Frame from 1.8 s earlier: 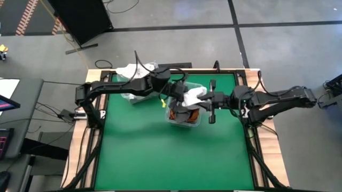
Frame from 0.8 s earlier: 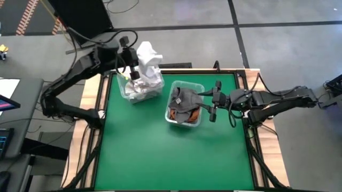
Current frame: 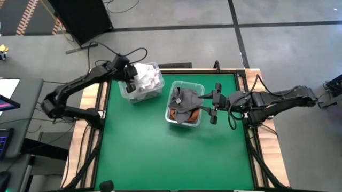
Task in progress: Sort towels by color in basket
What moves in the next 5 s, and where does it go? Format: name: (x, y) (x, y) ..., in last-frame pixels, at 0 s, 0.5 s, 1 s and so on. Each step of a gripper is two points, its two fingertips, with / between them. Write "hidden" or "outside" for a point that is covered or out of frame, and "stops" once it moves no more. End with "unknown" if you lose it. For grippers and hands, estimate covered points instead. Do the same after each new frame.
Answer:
white towel: (144, 77) (143, 76) (144, 77) (145, 82) (141, 82) stops
robot's left gripper: (136, 77)/(136, 77) (135, 87)/(135, 87) (135, 87)/(135, 88) (135, 85)/(137, 90) (129, 76)/(132, 85) (122, 80)/(125, 89) (125, 91)/(127, 99) (129, 94)/(130, 102) (133, 99)/(133, 106) (134, 101)/(134, 109) (134, 102)/(134, 109)
robot's right gripper: (196, 106)/(198, 97) (196, 106)/(198, 98) (197, 107)/(199, 99) (197, 107)/(199, 99) (213, 100)/(214, 91) (231, 99)/(232, 91) (235, 100)/(236, 92) (235, 96)/(236, 89) (225, 102)/(226, 94) (218, 104)/(220, 99) (216, 103)/(217, 99)

